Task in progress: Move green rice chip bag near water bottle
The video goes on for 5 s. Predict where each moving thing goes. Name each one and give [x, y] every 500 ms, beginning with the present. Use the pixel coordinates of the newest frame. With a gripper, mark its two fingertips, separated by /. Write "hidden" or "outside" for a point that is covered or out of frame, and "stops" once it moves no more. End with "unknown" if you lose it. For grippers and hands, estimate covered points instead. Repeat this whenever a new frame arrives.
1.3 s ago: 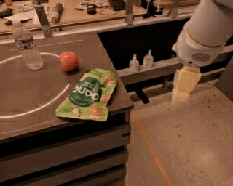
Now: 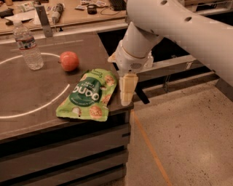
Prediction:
green rice chip bag: [89, 96] [89, 96] [89, 97] [88, 99] [88, 98] [89, 96] [93, 93] [98, 90] [97, 79] [93, 61] [88, 37]
robot gripper: [125, 105]/[108, 60] [113, 108]/[91, 65] [106, 115]/[77, 72] [101, 120]/[68, 82] [96, 120]/[70, 90] [93, 118]/[76, 94] [95, 114]/[82, 95] [99, 110]/[88, 93] [98, 100]/[88, 83] [95, 83]/[85, 66] [92, 60]/[82, 43]

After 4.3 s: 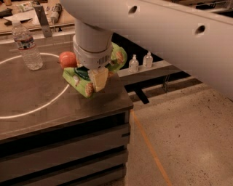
green rice chip bag: [95, 69] [90, 45] [89, 35] [82, 29] [71, 20] [61, 14] [52, 12] [55, 15] [55, 19] [49, 25] [46, 30]
robot gripper: [96, 91]/[87, 74] [93, 68]/[83, 51] [92, 58]/[82, 41] [87, 51]/[77, 35] [77, 39]/[68, 25] [68, 30]/[60, 18] [59, 28]/[51, 16] [60, 31]/[53, 19] [59, 35]/[52, 23] [53, 40]/[47, 28] [50, 44]/[44, 33]

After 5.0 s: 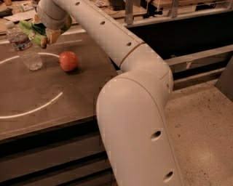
green rice chip bag: [46, 30] [48, 33] [51, 36] [53, 39] [53, 42] [53, 43] [54, 43] [52, 43] [50, 47] [49, 50] [50, 50]
clear water bottle: [24, 47] [25, 47] [26, 47] [26, 47] [25, 48] [25, 48] [25, 48] [27, 49] [31, 50] [32, 52] [28, 53]
red apple: [69, 61] [69, 61] [69, 61] [69, 61] [69, 61] [69, 61] [69, 61] [70, 62] [75, 65] [77, 66] [75, 65]
robot gripper: [50, 44]/[44, 33] [52, 47]/[46, 36] [54, 50]/[48, 38] [55, 52]/[49, 41] [56, 55]/[50, 43] [56, 55]/[50, 44] [56, 56]/[50, 44] [58, 55]/[48, 38] [62, 56]/[42, 24] [66, 55]/[39, 14] [69, 53]/[42, 9]

